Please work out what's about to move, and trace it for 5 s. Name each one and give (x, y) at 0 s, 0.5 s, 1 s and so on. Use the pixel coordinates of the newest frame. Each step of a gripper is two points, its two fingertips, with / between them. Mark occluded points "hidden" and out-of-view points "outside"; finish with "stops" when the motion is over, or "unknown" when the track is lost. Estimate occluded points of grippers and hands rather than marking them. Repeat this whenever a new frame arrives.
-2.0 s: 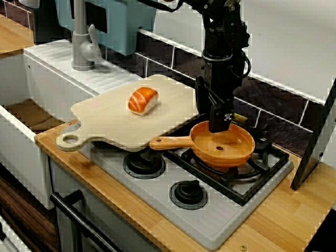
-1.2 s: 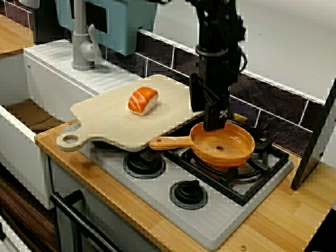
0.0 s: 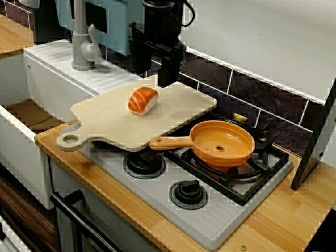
salmon sushi toy: (143, 101) (143, 101) (144, 97) (143, 97) (142, 98) (145, 97) (157, 87) (169, 84) (185, 104) (204, 109) (225, 110)
black robot gripper: (140, 72)/(165, 86) (121, 85)/(148, 96) (122, 98)/(150, 106) (122, 99)/(150, 108) (122, 101)/(150, 110) (126, 106)/(152, 116) (138, 96)/(160, 104) (151, 92)/(169, 98) (164, 112)/(180, 121) (181, 117)/(197, 127) (201, 117)/(218, 130)

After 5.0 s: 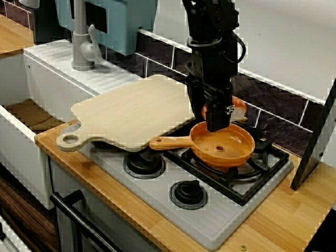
salmon sushi toy: (225, 110) (219, 130) (216, 142) stops
black robot gripper: (201, 117)/(218, 130) (203, 118)/(223, 134) (201, 115)/(221, 132) (201, 112)/(222, 127) (207, 114)/(230, 128) (212, 119)/(234, 134) (214, 123)/(237, 138) (211, 128)/(233, 144) (207, 131)/(229, 147) (205, 132)/(227, 147) (202, 132)/(225, 148)

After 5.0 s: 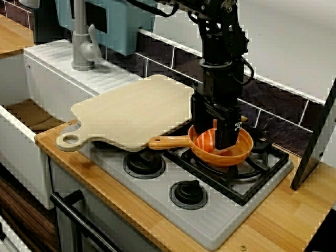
salmon sushi toy: (216, 141) (215, 141) (214, 141) (211, 121) (198, 90) (188, 75) (174, 84) (160, 86) (153, 85) (149, 85) (148, 91)
black robot gripper: (202, 132)/(225, 148) (202, 135)/(222, 149) (202, 138)/(220, 151) (199, 119)/(218, 132) (188, 89)/(207, 101) (180, 76)/(197, 86) (166, 84)/(179, 95) (153, 85)/(162, 96) (147, 83)/(151, 94) (144, 83)/(145, 94) (146, 84)/(146, 98)

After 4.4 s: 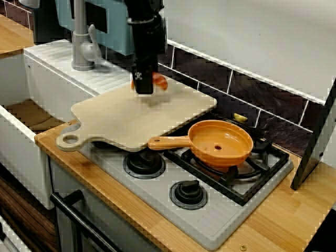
salmon sushi toy: (149, 84) (148, 90) (147, 96) stops
black robot gripper: (143, 82)/(144, 93) (146, 84)/(146, 97) (148, 85)/(148, 100) (154, 85)/(154, 101) (162, 85)/(164, 101) (169, 85)/(174, 101) (169, 96)/(180, 113) (166, 114)/(179, 134) (163, 109)/(176, 127) (142, 87)/(152, 103) (135, 83)/(141, 99)

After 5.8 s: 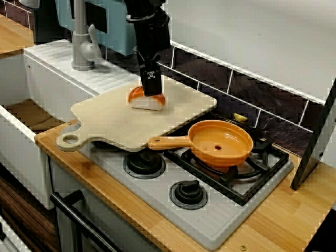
salmon sushi toy: (146, 98) (146, 98) (146, 98) (148, 100) (159, 100) (182, 106) (201, 111) (211, 110) (217, 124) (217, 135) (216, 135)
black robot gripper: (147, 80)/(153, 95) (148, 83)/(153, 98) (149, 89)/(152, 104) (149, 95)/(153, 109) (159, 98)/(163, 111) (182, 105)/(187, 118) (201, 111)/(206, 124) (211, 110)/(218, 123) (213, 113)/(222, 129) (204, 111)/(214, 130) (179, 112)/(191, 132)

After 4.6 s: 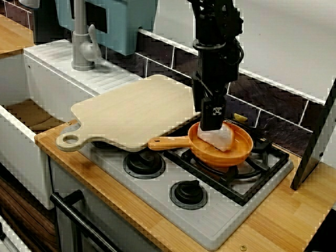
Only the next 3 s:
black robot gripper: (202, 110)/(211, 129) (174, 112)/(186, 133) (153, 120)/(167, 142) (155, 124)/(169, 145) (160, 129)/(174, 151) (162, 134)/(175, 154) (165, 139)/(177, 157)

